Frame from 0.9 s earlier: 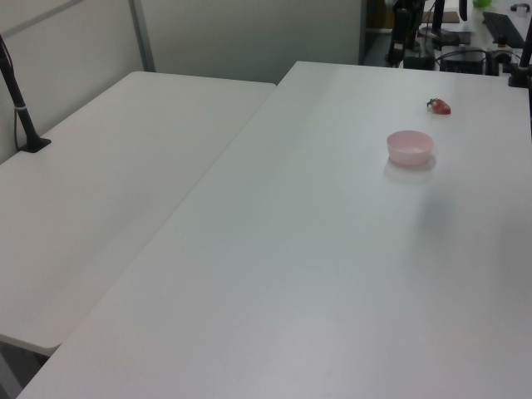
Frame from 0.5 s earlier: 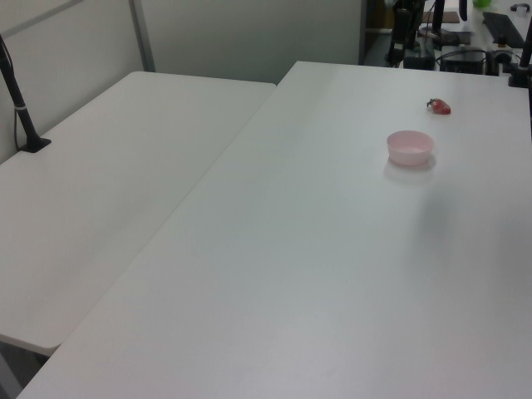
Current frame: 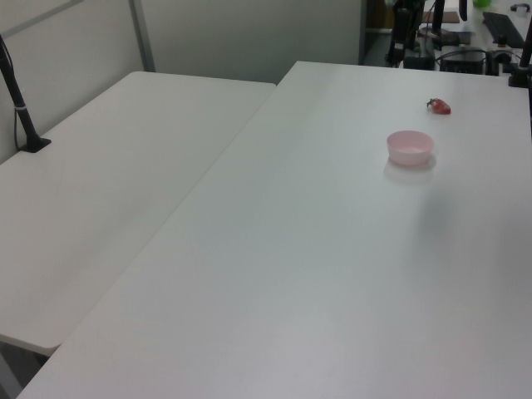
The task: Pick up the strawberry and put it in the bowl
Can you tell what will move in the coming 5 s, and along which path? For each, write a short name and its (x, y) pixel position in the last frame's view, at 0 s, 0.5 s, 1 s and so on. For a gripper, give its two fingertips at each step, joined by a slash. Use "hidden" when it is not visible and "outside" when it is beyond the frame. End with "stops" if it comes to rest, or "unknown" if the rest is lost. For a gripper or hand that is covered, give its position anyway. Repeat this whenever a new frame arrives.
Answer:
red strawberry: (439, 106) (439, 106) (439, 106) (439, 106) (439, 106) (438, 108) (426, 104) (401, 117) (404, 143) (409, 148) (408, 149)
black robot gripper: (396, 61)/(411, 48) (427, 50)/(438, 39) (443, 63)/(454, 49) (445, 86)/(456, 71) (442, 107)/(453, 92) (433, 112)/(441, 103) (420, 109)/(426, 101) (394, 123)/(401, 115) (397, 149)/(405, 139) (405, 109)/(419, 95) (410, 62)/(426, 49)

